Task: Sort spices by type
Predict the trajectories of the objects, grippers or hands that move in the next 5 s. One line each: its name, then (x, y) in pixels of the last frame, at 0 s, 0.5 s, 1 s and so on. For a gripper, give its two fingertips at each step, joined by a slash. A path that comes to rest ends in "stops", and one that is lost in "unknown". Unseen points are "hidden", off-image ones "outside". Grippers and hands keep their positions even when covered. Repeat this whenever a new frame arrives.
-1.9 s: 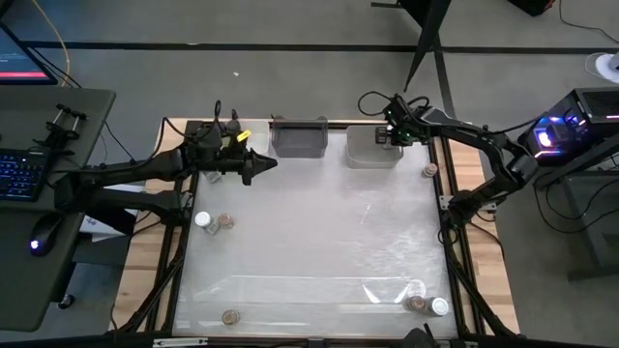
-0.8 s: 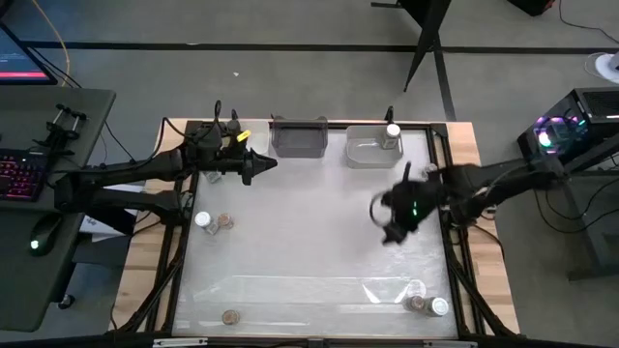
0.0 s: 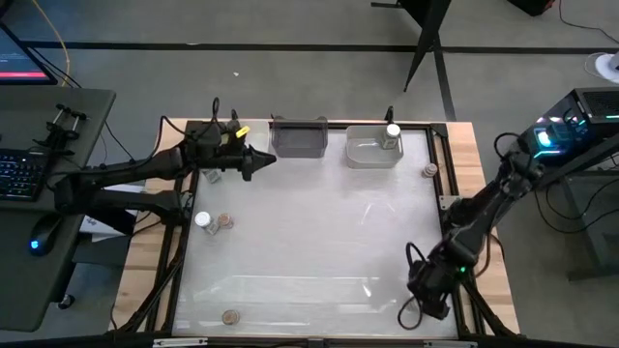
white-capped spice jar: hidden hidden hidden (381, 197) hidden (381, 141) (393, 147) (396, 150) stops
robot's right gripper: (441, 316)/(452, 294) (436, 321)/(446, 298) (439, 315)/(444, 301) (414, 262)/(422, 253) (384, 154)/(395, 151) (372, 146)/(383, 143) (391, 151)/(403, 149) (395, 158)/(407, 156) (392, 156)/(409, 153) (382, 138)/(398, 134) (398, 162)/(399, 162)

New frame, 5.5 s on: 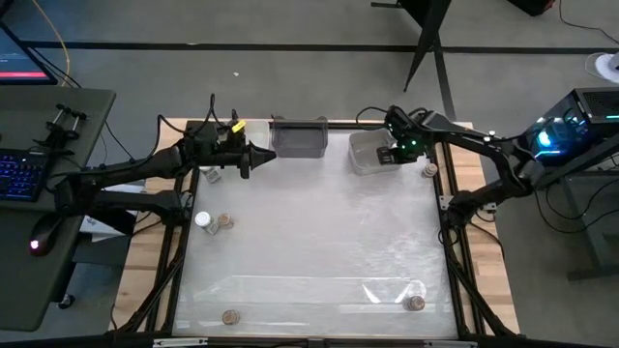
robot's left gripper: (276, 154)/(277, 155) (276, 154)/(277, 155) (276, 154)/(277, 155) (276, 154)/(277, 155) (276, 153)/(277, 155) (276, 153)/(277, 154) (276, 152)/(277, 154) (275, 155)/(276, 156) (275, 155)/(276, 156) (275, 155)/(276, 156) (263, 201)/(262, 204)
robot's right gripper: (397, 164)/(397, 164) (399, 158)/(399, 158) (401, 159)/(401, 159) (379, 158)/(379, 158) (381, 152)/(381, 152) (389, 153)/(389, 153) (391, 148)/(391, 148) (372, 161)/(372, 161) (362, 173)/(362, 173) (359, 164)/(359, 164) (363, 150)/(363, 150)

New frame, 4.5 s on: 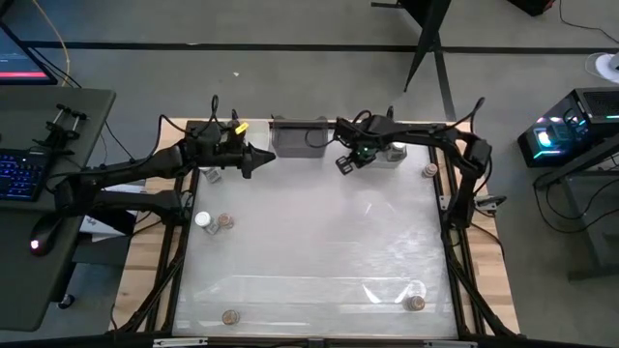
white-capped spice jar: (207, 223) (207, 223) (207, 223) (207, 223) (213, 227) (219, 230) hidden hidden hidden (363, 133) (364, 136)
robot's left gripper: (275, 155)/(276, 156) (263, 201)/(262, 204) (221, 223)/(221, 236) (199, 210)/(211, 220) (199, 214)/(213, 220) (212, 223)/(226, 228) (215, 230)/(228, 237) (225, 233)/(232, 237) (285, 187)/(290, 193) (349, 130)/(352, 138) (354, 134)/(357, 142)
robot's right gripper: (359, 164)/(359, 164) (363, 150)/(363, 150) (365, 148)/(365, 148) (363, 148)/(363, 148) (364, 156)/(364, 156) (364, 156)/(364, 156) (364, 156)/(364, 156) (365, 154)/(365, 154) (377, 140)/(377, 140) (382, 119)/(382, 119) (382, 119)/(382, 119)

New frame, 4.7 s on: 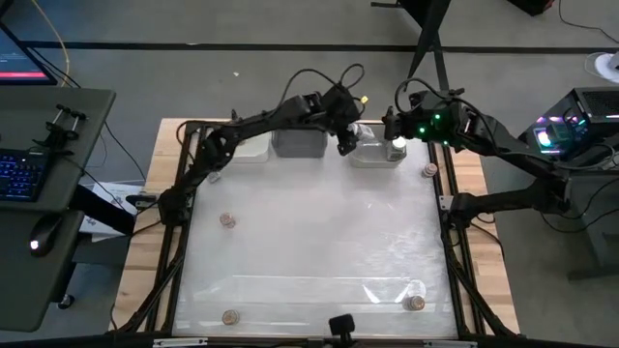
white-capped spice jar: (363, 133) (365, 139) (368, 144) (370, 149) stops
robot's left gripper: (354, 129)/(357, 137) (353, 135)/(356, 144) (354, 131)/(357, 143) (350, 119)/(354, 128) (368, 138)/(375, 149) (362, 136)/(371, 149) (314, 90)/(321, 97) (289, 66)/(295, 75) (285, 63)/(291, 73) (283, 60)/(288, 70) (281, 58)/(287, 68)
robot's right gripper: (382, 119)/(382, 119) (382, 118)/(382, 118) (384, 115)/(384, 115) (382, 119)/(382, 119) (386, 113)/(388, 113) (385, 114)/(388, 115) (372, 117)/(378, 117) (359, 141)/(373, 146) (363, 145)/(375, 153) stops

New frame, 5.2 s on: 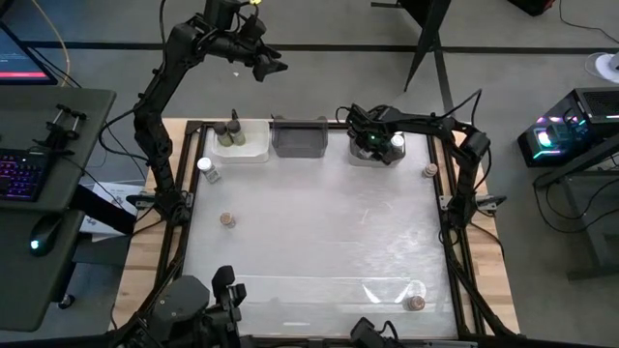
white-capped spice jar: (368, 149) (366, 146) (357, 149) (349, 151) (344, 154) (344, 155) (343, 156) (340, 155) (337, 154) (332, 152) (320, 141)
robot's left gripper: (281, 57)/(287, 67) (281, 57)/(287, 67) (283, 65)/(288, 75) (317, 133)/(313, 147) (323, 140)/(321, 157) (330, 146)/(326, 164) (329, 147)/(325, 164) (333, 146)/(330, 164) (335, 146)/(331, 164) (332, 146)/(329, 157) (319, 134)/(318, 145)
robot's right gripper: (363, 150)/(371, 157) (361, 142)/(370, 148) (357, 123)/(368, 121) (344, 154)/(348, 141) (343, 166)/(346, 153) (341, 167)/(344, 154) (341, 164)/(344, 151) (336, 164)/(339, 151) (334, 163)/(337, 149) (333, 161)/(337, 147) (341, 151)/(349, 133)

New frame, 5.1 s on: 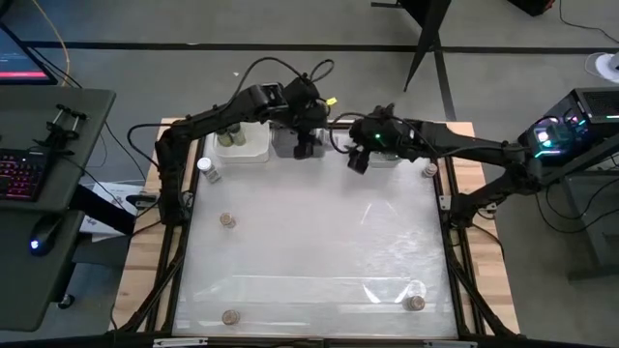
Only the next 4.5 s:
white-capped spice jar: hidden (395, 148) (383, 149) (371, 150) (366, 150) stops
white-capped spice jar: (317, 138) (353, 133) (348, 140) (342, 147) (341, 149) (342, 148) (343, 147) (344, 146) (348, 142) (349, 137)
white-capped spice jar: hidden (393, 135) (381, 136) (369, 137) stops
light gray plastic bin: (375, 146) (375, 146) (366, 147) (357, 148) stops
robot's left gripper: (321, 132)/(321, 143) (349, 128)/(351, 137) (351, 135)/(354, 143) (336, 141)/(338, 150) (332, 139)/(335, 150) (333, 137)/(336, 153) (331, 141)/(332, 143) (338, 154)/(338, 154) (346, 143)/(346, 143) (341, 132)/(341, 132)
robot's right gripper: (346, 145)/(355, 127) (375, 109)/(391, 96) (374, 114)/(390, 103) stops

